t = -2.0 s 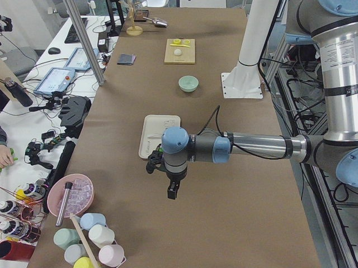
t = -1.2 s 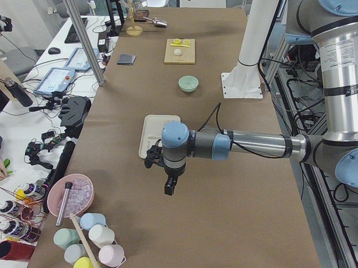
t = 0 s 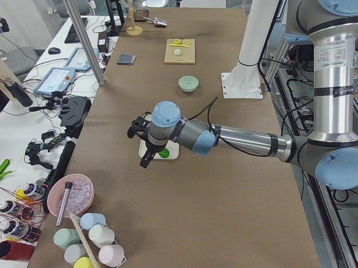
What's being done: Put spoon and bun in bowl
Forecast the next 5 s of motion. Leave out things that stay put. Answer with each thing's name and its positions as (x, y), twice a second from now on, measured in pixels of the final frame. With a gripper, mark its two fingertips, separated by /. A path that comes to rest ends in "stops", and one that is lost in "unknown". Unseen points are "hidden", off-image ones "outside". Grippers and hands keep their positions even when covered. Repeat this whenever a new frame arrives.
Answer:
white spoon: hidden hidden hidden hidden (157, 137) (157, 137) (157, 137) (157, 137) (157, 133) (157, 128) (162, 107)
robot's left gripper: (145, 165)/(156, 149) (150, 153)/(155, 137) (151, 143)/(154, 128) (153, 142)/(154, 129) (154, 139)/(154, 130) (155, 137)/(156, 130) (156, 136)/(156, 130) (156, 137)/(156, 132) (155, 138)/(156, 134) (155, 129)/(155, 126) (160, 109)/(160, 107)
robot's right gripper: (179, 7)/(177, 2) (176, 20)/(175, 16) (175, 34)/(176, 29) (177, 39)/(177, 33) stops

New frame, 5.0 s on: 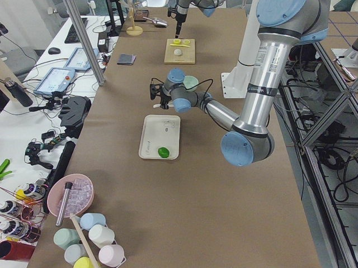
white spoon: (162, 106) (171, 93) (178, 84) (181, 85) (183, 85) hidden hidden (183, 85) stops
white bun: (178, 52) (178, 52) (178, 52) (178, 52) (178, 52) (178, 52) (178, 52) (178, 52) (182, 58) (187, 65) (192, 73)
robot's left gripper: (161, 108)/(161, 105) (171, 90)/(171, 88) (179, 84)/(178, 82) (182, 83)/(181, 80) (177, 90)/(177, 78) (163, 113)/(166, 100) (160, 121)/(163, 107) stops
robot's right gripper: (177, 39)/(178, 34) (177, 40)/(178, 34) (177, 40)/(178, 34) (177, 40)/(178, 34) (177, 42)/(178, 36) (178, 49)/(178, 42) (178, 55)/(178, 48) (178, 55)/(178, 52) (176, 58)/(177, 56) (184, 66)/(184, 65) (192, 74)/(193, 73)

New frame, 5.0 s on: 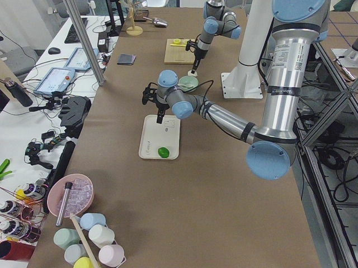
white bun: (192, 73) (192, 79) (191, 83) stops
robot's left gripper: (159, 123)/(163, 109) (159, 123)/(163, 110) (159, 127)/(163, 113) (147, 150)/(155, 136) (157, 183)/(166, 165) (172, 199)/(178, 178) (169, 201)/(173, 180) stops
robot's right gripper: (192, 74)/(193, 73) (189, 74)/(191, 70) (177, 64)/(180, 58) (164, 46)/(165, 39) (164, 22)/(163, 16) (176, 4)/outside (183, 3)/outside (187, 4)/outside (189, 6)/(188, 1) stops

